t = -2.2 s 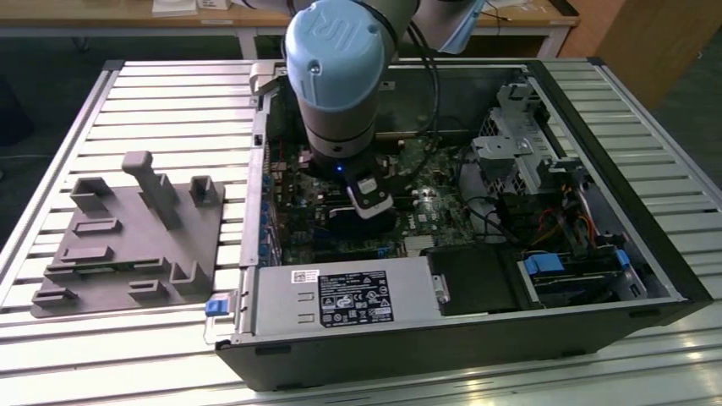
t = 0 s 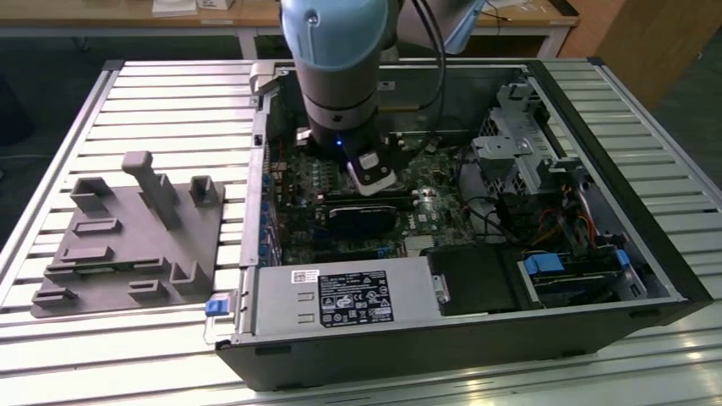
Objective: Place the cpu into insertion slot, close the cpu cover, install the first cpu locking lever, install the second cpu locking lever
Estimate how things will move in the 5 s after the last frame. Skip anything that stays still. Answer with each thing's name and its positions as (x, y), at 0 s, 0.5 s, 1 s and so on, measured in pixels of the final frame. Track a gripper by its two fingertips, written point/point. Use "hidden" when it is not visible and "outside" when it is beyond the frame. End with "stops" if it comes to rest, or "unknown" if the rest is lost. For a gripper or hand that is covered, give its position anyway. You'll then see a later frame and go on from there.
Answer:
gripper: (347, 172)/(346, 172) (347, 166)/(347, 166) (348, 166)/(347, 166) (350, 172)/(350, 171) (354, 173)/(354, 173) (360, 173)/(360, 173) (363, 175)/(363, 175) (363, 178)/(363, 178) (363, 182)/(362, 182) (361, 184)/(361, 184) (357, 185)/(357, 185)

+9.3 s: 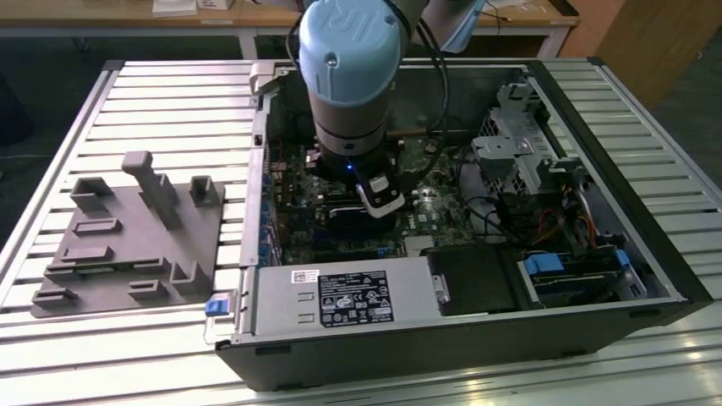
gripper: (353, 189)/(352, 189) (352, 189)/(352, 189) (349, 188)/(349, 188) (346, 187)/(346, 187) (346, 186)/(346, 186) (346, 182)/(346, 182) (346, 177)/(346, 177) (347, 175)/(346, 175) (348, 175)/(347, 175) (351, 175)/(351, 175) (357, 176)/(356, 176)

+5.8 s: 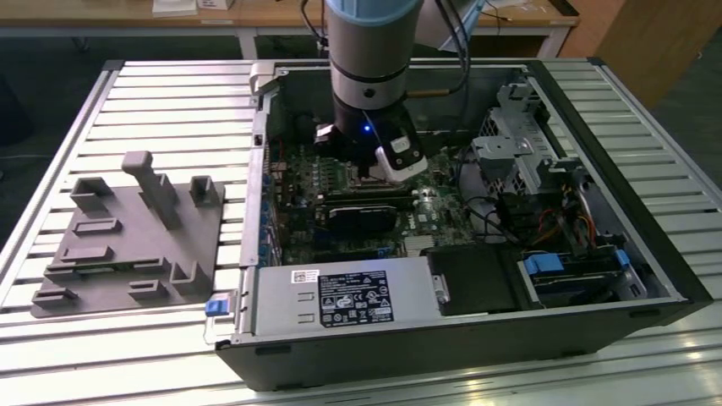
gripper: (364, 177)/(364, 177) (364, 180)/(364, 180) (363, 183)/(363, 183) (360, 185)/(360, 185) (358, 187)/(357, 187) (356, 188)/(356, 188) (354, 190)/(354, 190) stops

